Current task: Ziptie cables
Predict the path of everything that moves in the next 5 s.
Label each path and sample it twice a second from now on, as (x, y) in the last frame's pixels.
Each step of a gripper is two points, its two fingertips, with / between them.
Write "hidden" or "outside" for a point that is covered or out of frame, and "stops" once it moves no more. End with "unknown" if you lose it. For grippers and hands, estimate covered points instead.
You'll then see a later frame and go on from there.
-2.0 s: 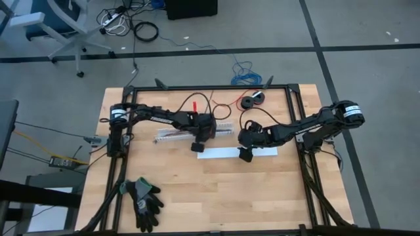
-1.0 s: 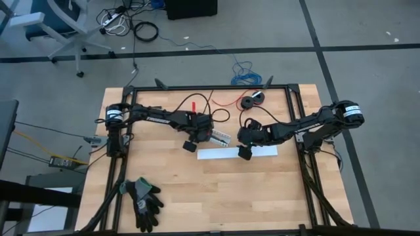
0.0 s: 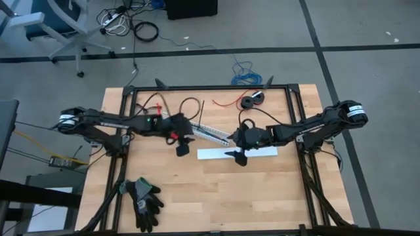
flat white duct cover: (238, 153) (238, 153) (238, 151) (238, 150) (238, 150) (238, 150) (243, 155) (246, 163) stops
robot's left gripper: (195, 133)/(195, 139) (190, 139)/(191, 144) (188, 140)/(190, 145) (189, 140)/(191, 145) (190, 140)/(191, 145) (190, 140)/(192, 145) (192, 139)/(193, 144) (195, 140)/(195, 146) (196, 139)/(197, 145) (196, 137)/(197, 147) (200, 135)/(201, 147)
robot's right gripper: (225, 153)/(227, 139) (209, 154)/(209, 140) (203, 159)/(202, 148) (208, 157)/(208, 147) (208, 157)/(208, 148) (208, 157)/(208, 149) (212, 161)/(212, 153) (215, 164)/(215, 158) stops

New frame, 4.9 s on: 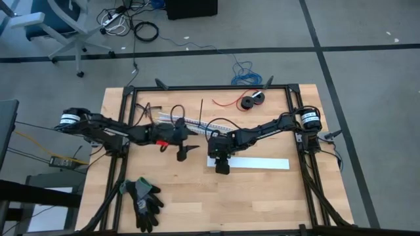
robot's left gripper: (198, 135)/(199, 146) (214, 130)/(212, 142) (219, 129)/(216, 140) (221, 127)/(219, 138) (220, 128)/(218, 138) (220, 130)/(217, 141) (220, 130)/(218, 141) stops
robot's right gripper: (214, 164)/(215, 157) (214, 164)/(215, 157) (215, 166)/(216, 160) (215, 166)/(216, 160) (215, 164)/(217, 157) (227, 161)/(229, 154) (241, 157)/(244, 150) (229, 156)/(230, 149) (224, 162)/(224, 155) (223, 166)/(223, 155) (226, 168)/(226, 154)

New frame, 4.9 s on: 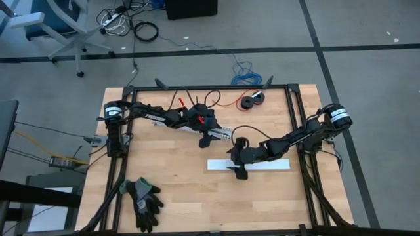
robot's left gripper: (222, 128)/(220, 139) (221, 128)/(220, 139) (221, 128)/(220, 139) (222, 125)/(219, 136) (228, 127)/(224, 137) (229, 125)/(226, 136) (229, 123)/(225, 136) (229, 123)/(226, 135) (229, 123)/(226, 135) (227, 124)/(224, 136) (226, 125)/(223, 137)
robot's right gripper: (226, 168)/(226, 154) (221, 173)/(220, 160) (221, 173)/(221, 160) (221, 173)/(221, 160) (222, 172)/(222, 160) (222, 172)/(222, 159) (222, 171)/(222, 159) (222, 169)/(222, 161) (222, 169)/(222, 163) (223, 170)/(224, 159) (224, 171)/(225, 159)

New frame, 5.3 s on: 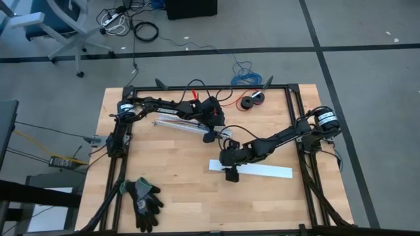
flat white duct cover: (251, 169) (251, 169) (251, 169) (251, 169) (251, 169) (251, 169) (251, 169) (252, 168) (254, 167) (258, 160) (262, 152)
robot's left gripper: (225, 126)/(222, 138) (225, 125)/(222, 137) (225, 125)/(222, 137) (225, 125)/(222, 137) (225, 125)/(223, 137) (225, 125)/(223, 137) (225, 125)/(223, 137) (225, 124)/(223, 137) (225, 124)/(222, 136) (225, 124)/(222, 136) (218, 129)/(214, 140)
robot's right gripper: (221, 170)/(222, 159) (218, 170)/(220, 160) (218, 173)/(220, 161) (218, 175)/(220, 160) (218, 174)/(220, 159) (218, 172)/(220, 160) (219, 171)/(220, 162) (220, 171)/(221, 161) (222, 168)/(223, 159) (228, 154)/(231, 145) (232, 142)/(235, 133)

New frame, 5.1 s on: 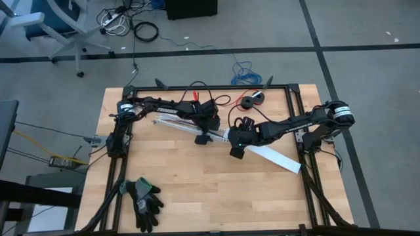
flat white duct cover: (262, 151) (258, 151) (256, 151) (257, 152) (258, 153) (258, 154) (258, 157) (258, 159) stops
robot's left gripper: (217, 130)/(212, 141) (208, 132)/(204, 141) (208, 131)/(204, 141) (215, 131)/(211, 141) (223, 136)/(218, 146) (222, 137)/(217, 147) (222, 137)/(218, 146) (222, 138)/(218, 145) (224, 136)/(220, 144) (225, 136)/(220, 146) (226, 137)/(221, 148)
robot's right gripper: (232, 141)/(235, 132) (227, 142)/(230, 133) (224, 142)/(226, 134) (226, 143)/(229, 134) (226, 143)/(229, 134) (226, 143)/(230, 135) (227, 146)/(231, 138) stops

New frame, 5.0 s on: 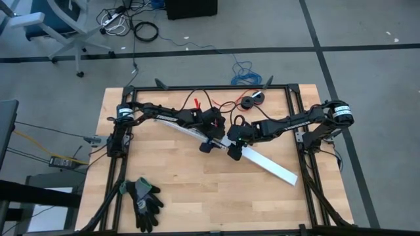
robot's right gripper: (228, 147)/(231, 139) (228, 147)/(231, 139) (227, 148)/(231, 141) (227, 148)/(231, 141) (227, 149)/(231, 141) (227, 150)/(230, 140) (227, 149)/(230, 139) (232, 145)/(237, 136) (251, 154)/(256, 147) (238, 151)/(243, 147) (233, 147)/(233, 146)

